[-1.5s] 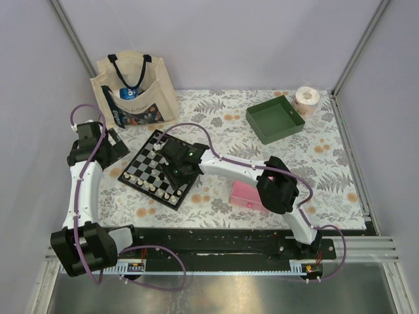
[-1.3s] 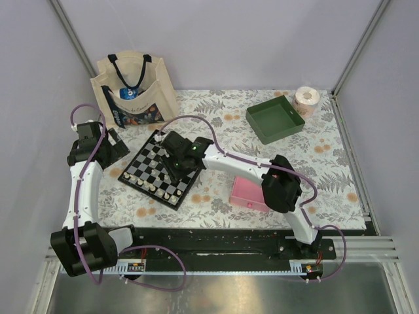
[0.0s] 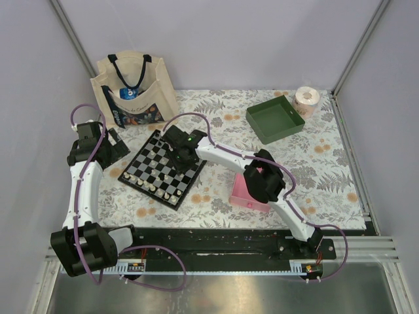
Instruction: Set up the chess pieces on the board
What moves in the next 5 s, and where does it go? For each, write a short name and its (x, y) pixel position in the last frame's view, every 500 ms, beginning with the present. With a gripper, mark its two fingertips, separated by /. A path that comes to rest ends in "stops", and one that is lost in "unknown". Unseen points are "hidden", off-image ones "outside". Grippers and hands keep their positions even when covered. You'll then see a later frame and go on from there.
white pawn: (181, 174) (181, 174) (181, 174) (181, 174) hidden hidden (172, 187) stops
robot's right gripper: (178, 175)/(184, 171) (179, 174)/(184, 172) (179, 175)/(183, 172) (180, 174)/(182, 173) (173, 183)/(175, 181) (172, 186)/(174, 185) (171, 188)/(173, 187) stops

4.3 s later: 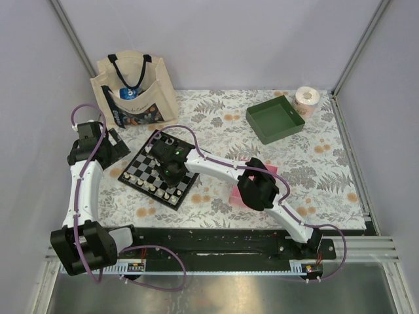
robot's left gripper: (107, 165)/(126, 152) (107, 165)/(126, 152) (107, 165)/(126, 152) (117, 160)/(138, 151) (147, 160)/(165, 158) (165, 171)/(173, 171) (165, 173)/(172, 173) (164, 172)/(171, 172) (164, 174)/(170, 174) (165, 176)/(169, 176) (166, 176)/(167, 176)
robot's right gripper: (170, 188)/(172, 186) (169, 189)/(173, 186) (168, 181)/(173, 177) (197, 131)/(219, 126) (223, 117)/(245, 115) (223, 120)/(245, 118) stops

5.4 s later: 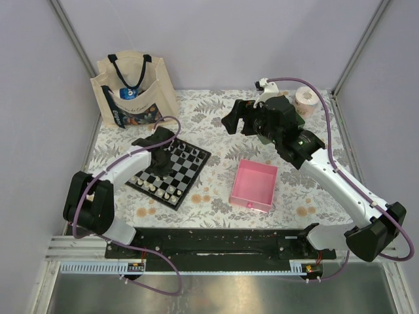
robot's left gripper: (165, 176)/(165, 176) (164, 180)/(165, 180) (164, 182)/(165, 182) (163, 184)/(164, 184) (161, 184)/(167, 183) (155, 176)/(164, 175) (153, 177)/(160, 176) (156, 176)/(160, 176) stops

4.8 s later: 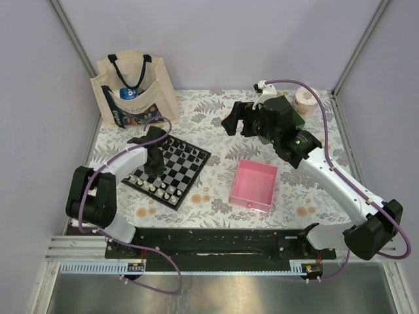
robot's left gripper: (158, 176)/(159, 176) (156, 178)/(157, 178) (156, 180)/(157, 180) (154, 180)/(160, 180) (148, 166)/(154, 165) (150, 169)/(155, 168) (151, 171)/(156, 170) (152, 171)/(154, 171) (151, 171)/(152, 170) (150, 172)/(151, 172) (151, 175)/(152, 175)

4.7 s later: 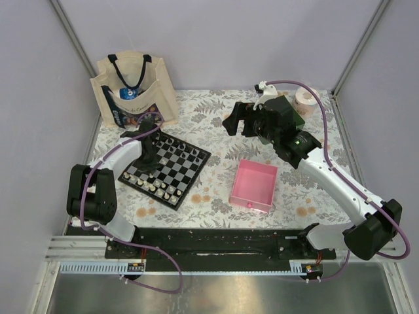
white pawn: hidden hidden hidden hidden hidden hidden (153, 163) (153, 163) (153, 163) (146, 168) (144, 171)
robot's left gripper: (150, 174)/(151, 174) (151, 176)/(152, 176) (151, 177)/(152, 177) (151, 178)/(152, 178) (147, 178)/(154, 177) (147, 157)/(154, 156) (148, 161)/(155, 159) (150, 162)/(155, 161) (152, 163)/(153, 163) (146, 167)/(147, 167) (145, 171)/(146, 171)

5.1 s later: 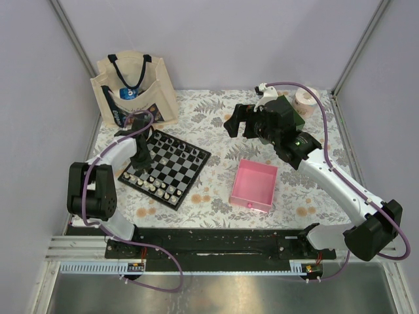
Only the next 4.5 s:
robot's left gripper: (145, 172)/(146, 172) (145, 174)/(146, 174) (144, 175)/(145, 175) (143, 176)/(146, 176) (141, 175)/(149, 173) (146, 160)/(155, 157) (153, 159)/(165, 155) (153, 158)/(167, 155) (158, 158)/(166, 156) (159, 160)/(166, 158)

